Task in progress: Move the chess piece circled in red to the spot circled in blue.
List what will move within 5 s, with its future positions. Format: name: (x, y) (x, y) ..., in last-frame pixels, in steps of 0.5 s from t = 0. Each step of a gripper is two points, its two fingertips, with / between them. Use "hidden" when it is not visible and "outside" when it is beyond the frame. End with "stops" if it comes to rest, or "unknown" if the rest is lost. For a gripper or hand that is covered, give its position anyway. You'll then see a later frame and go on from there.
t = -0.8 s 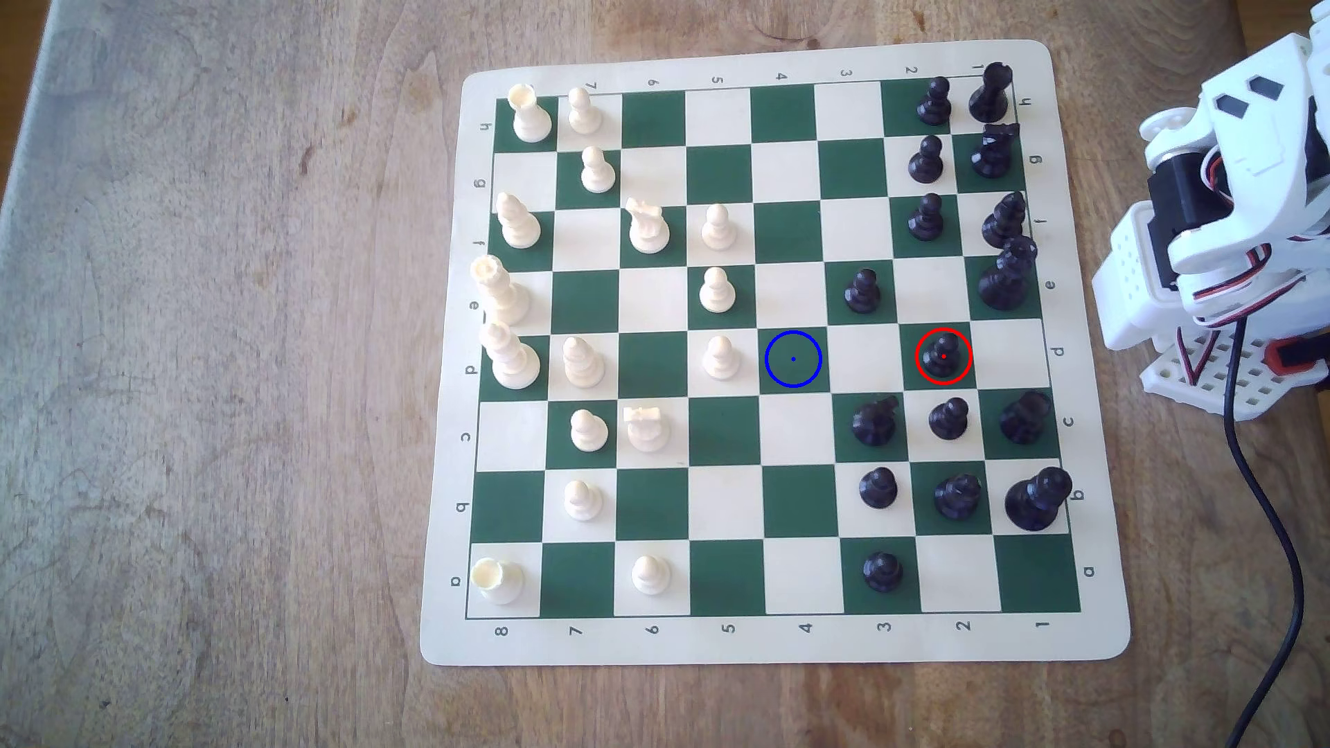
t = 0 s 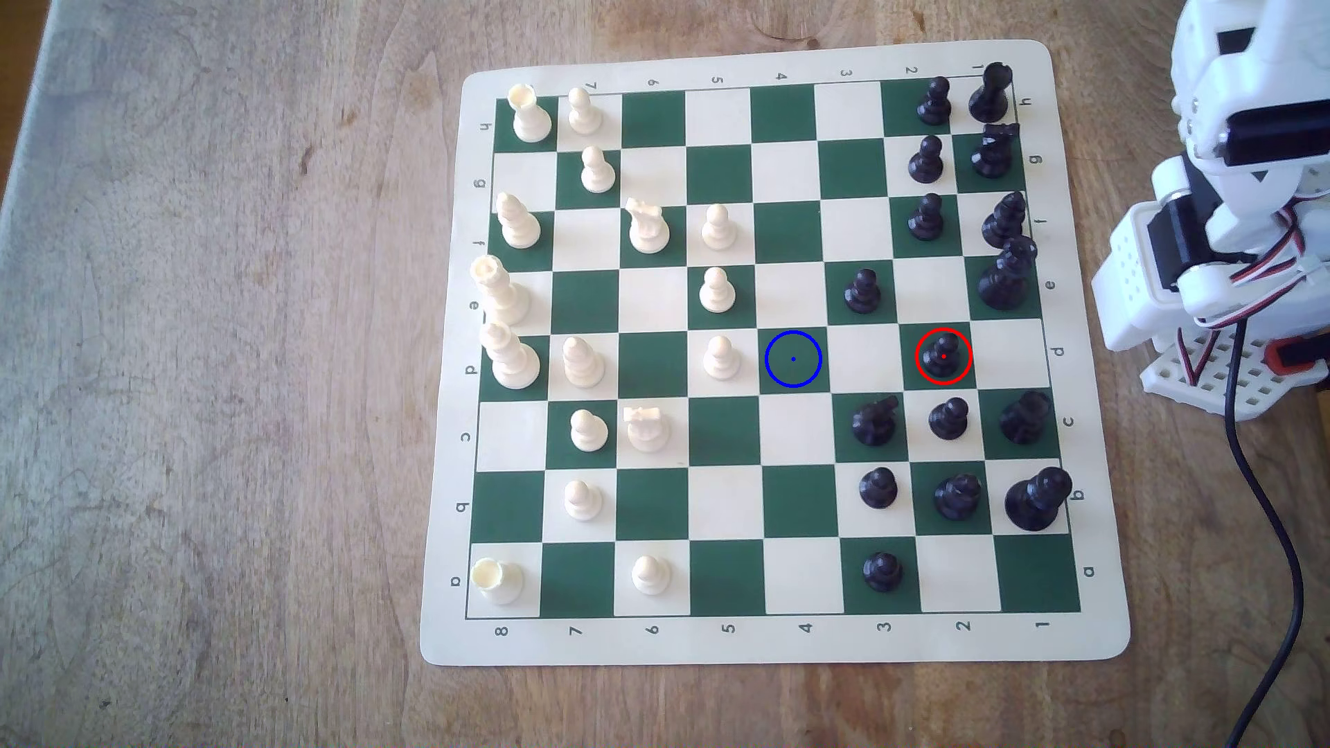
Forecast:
gripper: outside outside (899, 202)/(903, 226) (967, 279)/(977, 309) (988, 300)/(1002, 340) (980, 314)/(992, 350) (978, 315)/(990, 353) (964, 324)/(975, 358) (939, 332)/(948, 366) (934, 342)/(942, 366) (937, 346)/(941, 358)

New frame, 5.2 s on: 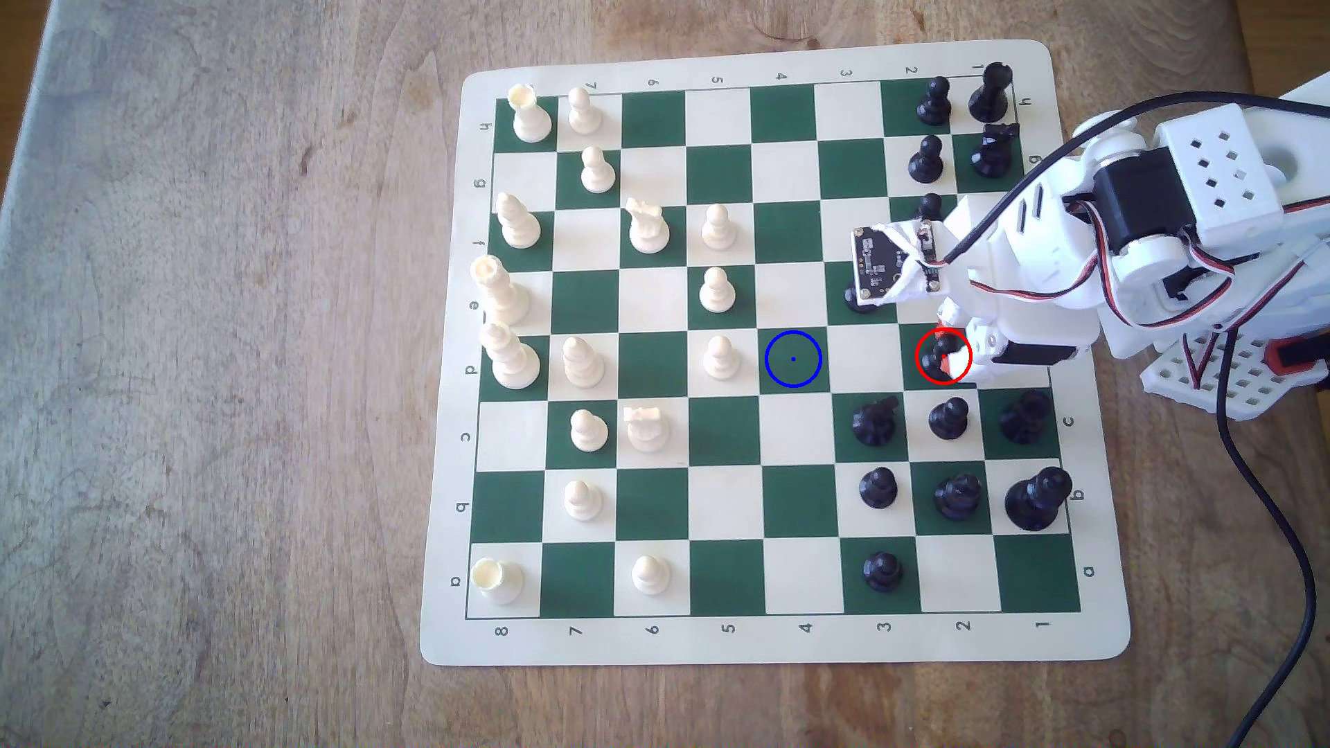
black pawn: (941, 355) (948, 337) (891, 347) (881, 347) (863, 347) (845, 347) (826, 351) (809, 356) (798, 357) stops
gripper: (937, 347)/(941, 358) (950, 322)/(953, 334) (892, 335)/(897, 348) (874, 332)/(877, 344) (849, 337)/(852, 348) (834, 336)/(837, 347) (821, 339)/(824, 350) (794, 344)/(796, 355) (776, 345)/(779, 356) (787, 337)/(789, 349) (771, 337)/(774, 348)

